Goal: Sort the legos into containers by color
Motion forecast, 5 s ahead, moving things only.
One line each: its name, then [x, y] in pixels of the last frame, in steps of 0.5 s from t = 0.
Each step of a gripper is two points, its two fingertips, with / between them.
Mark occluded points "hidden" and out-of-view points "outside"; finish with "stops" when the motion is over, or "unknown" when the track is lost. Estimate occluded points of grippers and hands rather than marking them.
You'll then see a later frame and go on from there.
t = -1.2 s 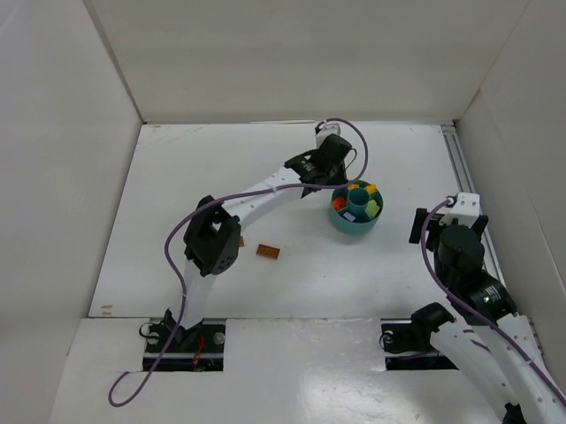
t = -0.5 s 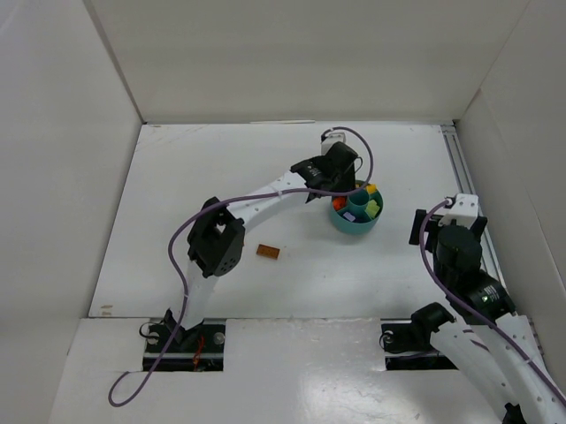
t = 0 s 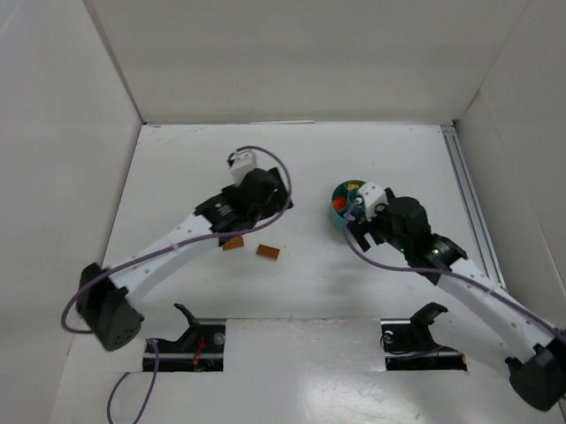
brown lego brick: [268, 252] [268, 252] [268, 252] hidden hidden [336, 178] [353, 181] [355, 188] hidden hidden hidden
robot's left gripper: [256, 208]/[288, 197] [212, 266]/[238, 244] [210, 271]/[234, 247] [209, 271]/[233, 247] [209, 271]/[233, 247] [211, 266]/[236, 243] [222, 256]/[247, 235] [222, 251]/[247, 230] [224, 253]/[247, 231] [224, 259]/[243, 233] [232, 257]/[240, 232]
robot's right gripper: [353, 229]/[376, 208] [270, 255]/[278, 230] [264, 257]/[271, 233] [265, 250]/[269, 238] [272, 246]/[275, 237] [320, 186]/[327, 178] [348, 186]/[356, 180] [350, 192]/[359, 185] [351, 195]/[364, 184] [365, 190]/[384, 179] [374, 194]/[396, 184]

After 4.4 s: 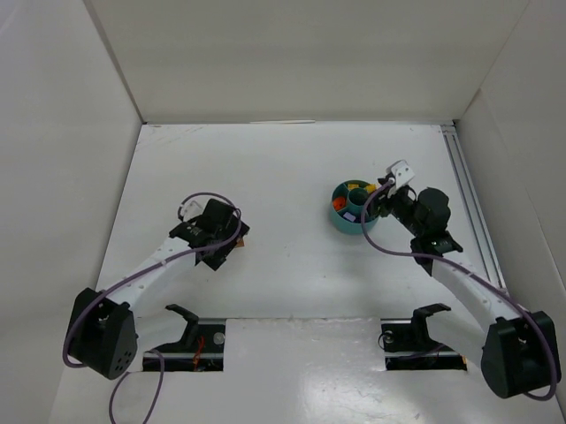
robot's left gripper: [224, 257]/[245, 232] [231, 257]/[242, 232] [230, 252]/[233, 230] [232, 251]/[233, 234] [234, 249]/[236, 240] [237, 225]/[240, 216] [300, 181]/[309, 176] [336, 173]/[346, 172] [352, 180]/[362, 181] [353, 186]/[363, 186] [349, 189]/[366, 190]
robot's right gripper: [359, 191]/[376, 179] [375, 193]/[396, 183] [372, 198]/[394, 188] [373, 200]/[394, 191] [377, 199]/[399, 190] [379, 198]/[402, 190] [407, 204]/[441, 204] [440, 226]/[473, 242] [444, 229]/[476, 246] stops

